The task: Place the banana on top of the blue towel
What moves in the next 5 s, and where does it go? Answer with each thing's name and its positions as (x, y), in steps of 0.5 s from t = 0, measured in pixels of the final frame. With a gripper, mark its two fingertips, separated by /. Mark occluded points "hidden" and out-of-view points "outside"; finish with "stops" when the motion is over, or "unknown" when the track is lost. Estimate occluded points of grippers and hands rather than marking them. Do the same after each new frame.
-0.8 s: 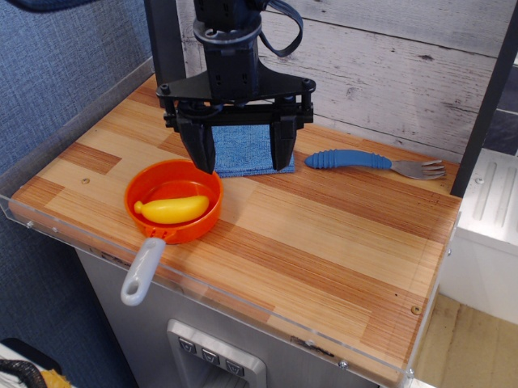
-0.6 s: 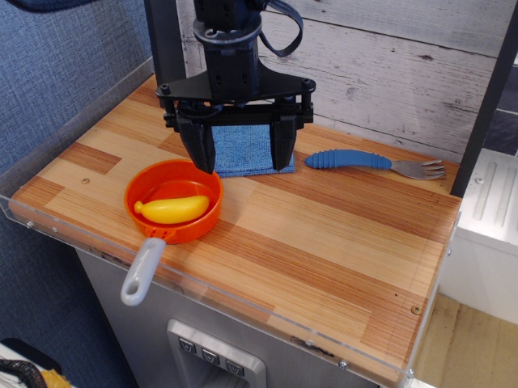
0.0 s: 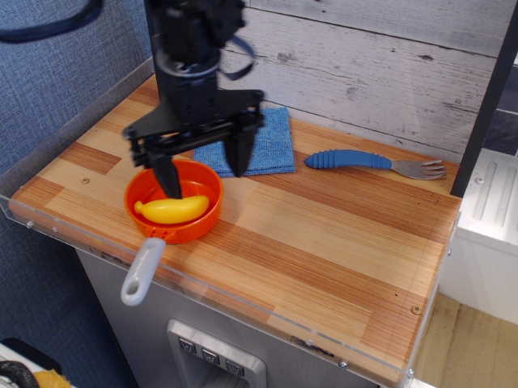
yellow toy banana: (172, 209) (172, 209) (172, 209) (172, 209) (173, 208) (173, 205) (165, 188) (170, 141) (191, 109) (215, 116) (229, 130)
black robot gripper: (176, 199)/(239, 175) (166, 198)/(199, 162) (164, 209)/(181, 171) (167, 218)/(177, 180) (170, 224)/(180, 188) (169, 223)/(176, 197) (161, 208)/(167, 188) (167, 161)/(173, 143) (189, 127)/(194, 110) (212, 133)/(217, 117) (221, 145)/(231, 123)

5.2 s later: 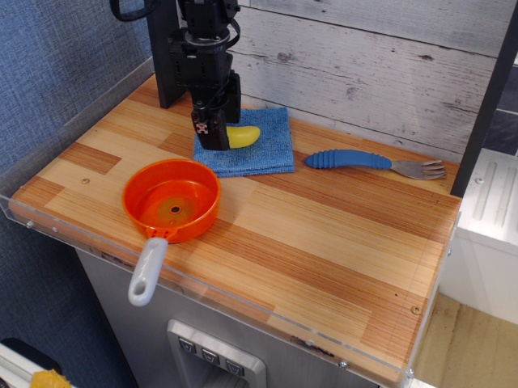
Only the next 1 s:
black robot gripper: (216, 150)/(230, 122) (217, 118)/(255, 93) (231, 122)/(295, 107)

